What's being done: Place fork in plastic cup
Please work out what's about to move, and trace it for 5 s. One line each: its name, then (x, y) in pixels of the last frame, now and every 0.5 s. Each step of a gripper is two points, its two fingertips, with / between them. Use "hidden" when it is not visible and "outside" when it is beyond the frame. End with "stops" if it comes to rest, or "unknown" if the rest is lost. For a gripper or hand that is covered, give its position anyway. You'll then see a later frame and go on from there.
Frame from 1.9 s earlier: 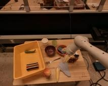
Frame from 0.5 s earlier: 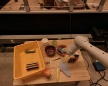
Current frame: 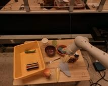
robot's right gripper: (63, 61)/(62, 51) (63, 60)/(64, 49) (61, 61)/(62, 50) (58, 63)/(58, 53) (57, 63)/(57, 53) (55, 64)/(55, 54) (55, 65)/(54, 55) (55, 64)/(54, 57) (55, 64)/(54, 58) (54, 63)/(54, 59) (54, 62)/(54, 60)

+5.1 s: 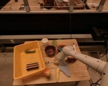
metal fork with brown handle: (53, 63) (55, 61) (56, 58) (57, 53) (57, 50) (56, 47) (57, 43) (55, 42) (54, 41) (54, 41) (54, 40)
robot's right gripper: (54, 62)/(54, 60) (55, 62)/(55, 59) (57, 58)/(57, 55) (59, 55)/(60, 52) (60, 51)/(60, 48) (59, 46)/(59, 44) (58, 44)/(58, 42) (55, 43)/(56, 41) (55, 42)/(55, 40) (54, 41)/(55, 40) (54, 40)/(55, 38)

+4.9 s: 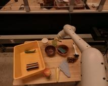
robot's right gripper: (54, 40)/(55, 39) (54, 39)/(55, 38) (54, 40)/(55, 38) (54, 40)/(55, 39) (54, 41)/(55, 40) (55, 41)/(55, 39) (56, 39)/(57, 38) (56, 40)/(57, 38) (55, 40)/(56, 39) (54, 41)/(55, 40) (54, 43)/(56, 39)

